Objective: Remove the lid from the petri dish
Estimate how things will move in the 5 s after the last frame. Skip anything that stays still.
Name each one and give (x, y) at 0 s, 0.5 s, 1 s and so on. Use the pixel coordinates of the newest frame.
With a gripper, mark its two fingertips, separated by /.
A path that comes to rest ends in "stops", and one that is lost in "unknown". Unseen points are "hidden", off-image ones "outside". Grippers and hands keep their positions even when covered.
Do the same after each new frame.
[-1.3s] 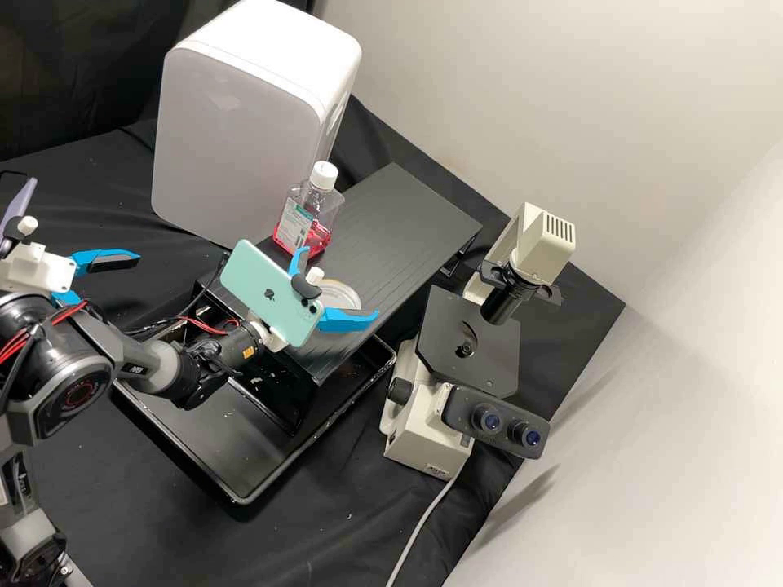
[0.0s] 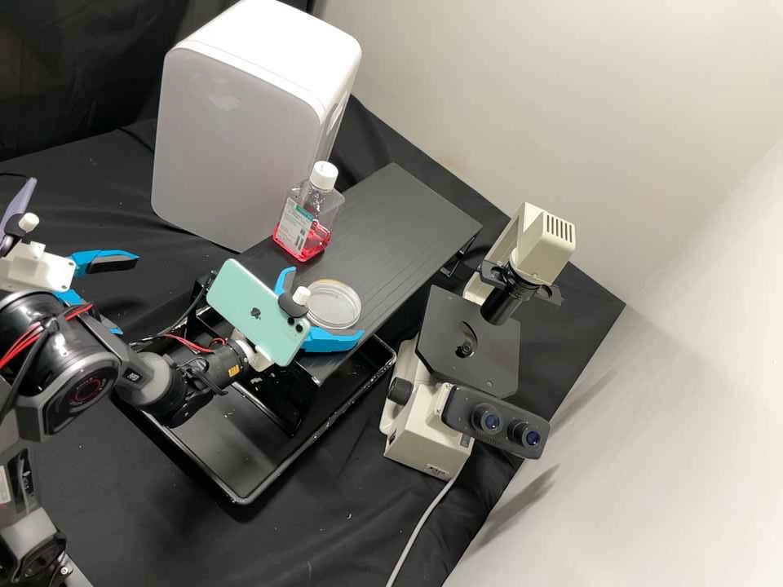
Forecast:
clear petri dish lid: (330, 303) (330, 303) (330, 303) (330, 303) (331, 303) (332, 303) (335, 296) (338, 289) (327, 279) (300, 254) (289, 260)
robot's right gripper: (358, 339)/(295, 275) (370, 334)/(307, 269) (363, 321)/(321, 278) (362, 321)/(320, 278) (359, 322)/(318, 279) (366, 308)/(322, 262) (339, 278)/(290, 236) (319, 272)/(268, 235) (327, 291)/(278, 253) (322, 286)/(272, 250) (318, 285)/(268, 249)

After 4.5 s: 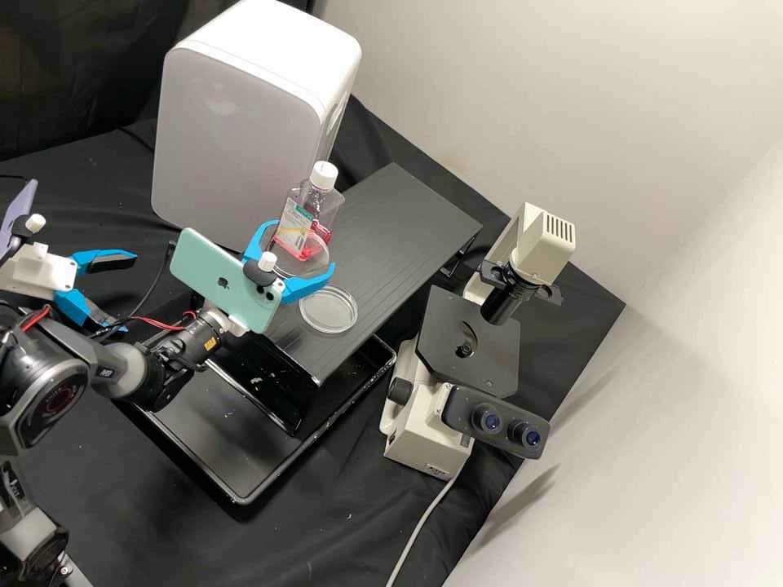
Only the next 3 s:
clear petri dish lid: (298, 253) (288, 260) (297, 278) (294, 276) (291, 274) stops
robot's left gripper: (114, 328)/(128, 258) (114, 329)/(128, 259) (114, 330)/(128, 260) (113, 331)/(128, 261) (113, 332)/(128, 262) (115, 332)/(130, 262) (122, 318)/(122, 243)
robot's right gripper: (329, 269)/(278, 229) (316, 278)/(266, 242) (327, 291)/(278, 253) (319, 285)/(270, 249) (327, 297)/(253, 243) (327, 297)/(253, 243) (325, 304)/(250, 248)

